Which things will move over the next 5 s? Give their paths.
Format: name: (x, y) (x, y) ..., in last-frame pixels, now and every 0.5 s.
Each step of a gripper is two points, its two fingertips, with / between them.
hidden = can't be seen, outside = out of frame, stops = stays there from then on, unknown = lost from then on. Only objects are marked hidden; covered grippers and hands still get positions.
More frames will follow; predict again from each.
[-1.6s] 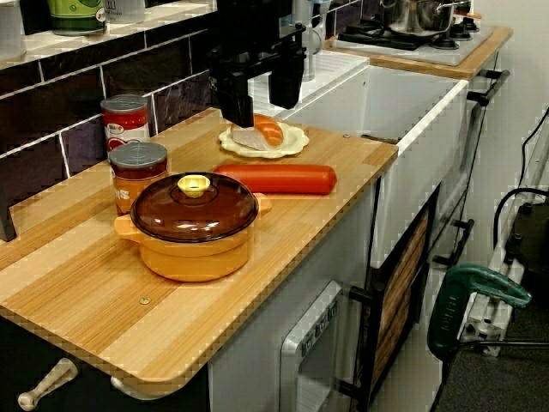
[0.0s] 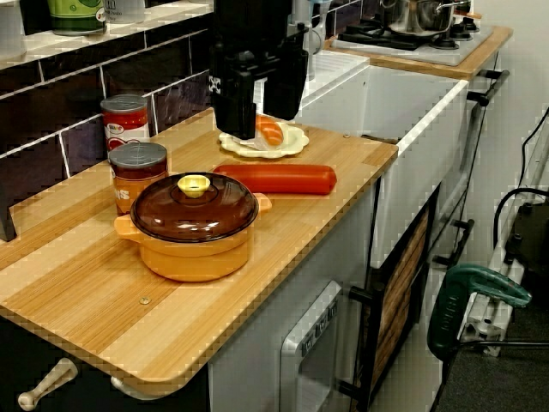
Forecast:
dark glass lid with yellow knob: (195, 206) (195, 205) (195, 205) (195, 204) (198, 200) (217, 167) (248, 116) (229, 123) (210, 130) (200, 142) (196, 157)
black robot gripper: (242, 137)/(280, 118) (219, 160)/(257, 140) (197, 183)/(233, 162) (180, 200)/(214, 179) (186, 193)/(212, 177) (206, 160)/(228, 148) (235, 110)/(256, 100) (216, 117)/(238, 108) (198, 125)/(219, 115) (190, 135)/(213, 121) (189, 146)/(217, 127)

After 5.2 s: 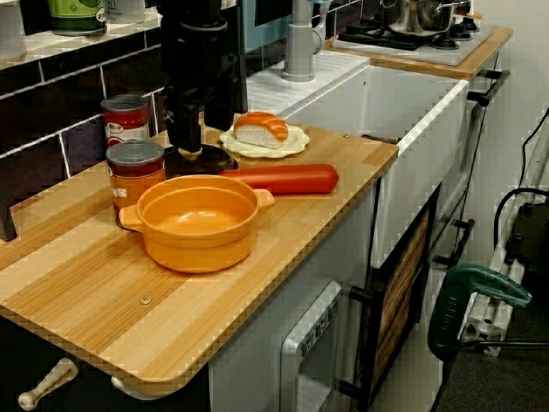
black robot gripper: (189, 151)/(219, 129) (216, 141)/(245, 121) (243, 131)/(271, 114) (257, 125)/(283, 107) (263, 121)/(286, 102) (264, 125)/(286, 106) (265, 128)/(286, 109) (266, 134)/(286, 116) (267, 142)/(286, 125) (268, 150)/(285, 134) (264, 154)/(282, 137)

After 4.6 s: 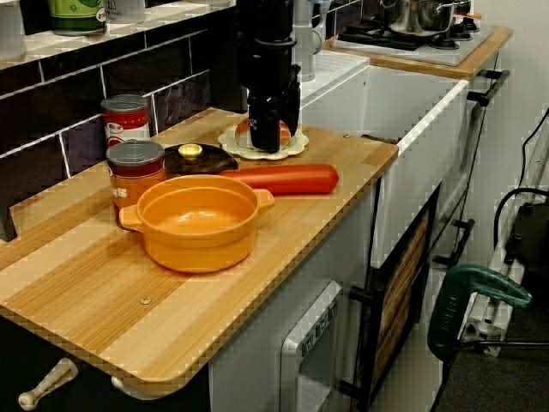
orange pot: (198, 223) (198, 223) (198, 223) (198, 223) (198, 223) (198, 223) (198, 223) (199, 223) (204, 224) (206, 226) (208, 228)
toy salmon sushi: (262, 133) (257, 134) (252, 136) (246, 137) (229, 139) (213, 146) (208, 166) (209, 192) (221, 218) stops
black robot gripper: (269, 152)/(285, 136) (262, 154)/(281, 138) (256, 157)/(277, 139) (250, 159)/(273, 141) (233, 162)/(259, 142) (217, 168)/(245, 148) (214, 190)/(241, 169) (209, 208)/(239, 186) (201, 203)/(236, 175) (192, 178)/(229, 152) (184, 153)/(221, 129)

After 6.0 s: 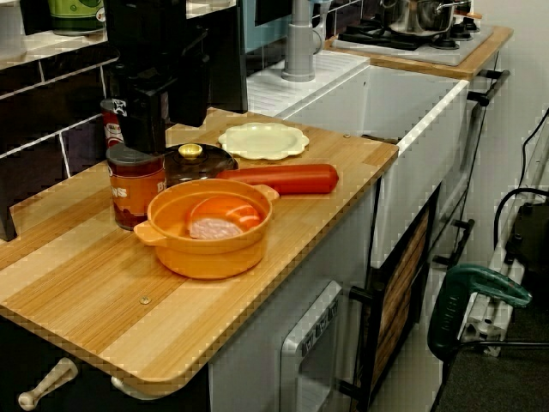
orange can of beans: (137, 185) (137, 185) (137, 185) (137, 185) (137, 185) (137, 185) (137, 185) (137, 185) (138, 184) (147, 180) (160, 175)
black robot gripper: (149, 154)/(187, 125) (120, 165)/(158, 137) (98, 183)/(137, 155) (85, 195)/(124, 170) (70, 199)/(106, 177) (61, 203)/(94, 185) (75, 208)/(99, 197) (88, 213)/(104, 210) (95, 197)/(109, 194) (110, 196)/(124, 192) (131, 197)/(145, 191)

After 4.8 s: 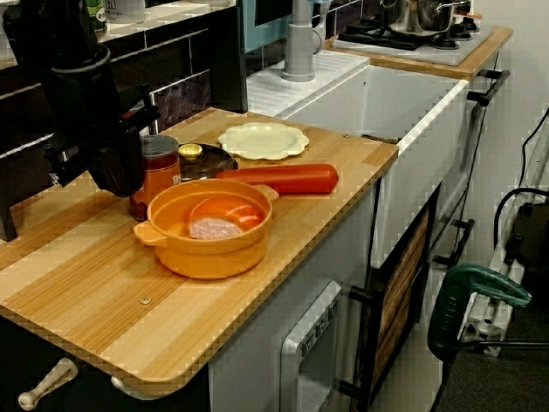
orange can of beans: (153, 178) (173, 172) (198, 169) (213, 166) (223, 164) (232, 161) (240, 159) (247, 156) (252, 154) stops
red toy sausage: (276, 180) (278, 180) (286, 178) (291, 177) (293, 176) (294, 175) (296, 174) stops
black robot gripper: (119, 196)/(134, 191) (146, 197)/(159, 191) (166, 191)/(180, 186) (182, 186)/(196, 180) (194, 181)/(208, 175) (206, 179)/(220, 173) (216, 177)/(230, 171) (224, 176)/(238, 170) (233, 176)/(251, 167) (243, 175)/(271, 159) (253, 174)/(290, 151)

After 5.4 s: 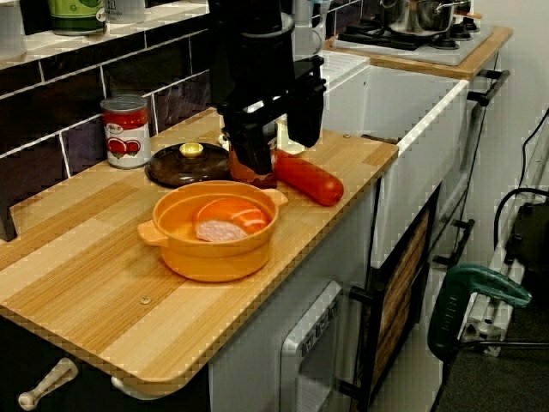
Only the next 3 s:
orange can of beans: (253, 153) (253, 153) (253, 153) (252, 153) (249, 155) (247, 157) (244, 159)
black robot gripper: (261, 173)/(306, 145) (274, 172)/(317, 147) (287, 171)/(327, 149) (298, 172)/(335, 153) (300, 179)/(333, 162) (301, 187)/(331, 171) (303, 195)/(329, 179)

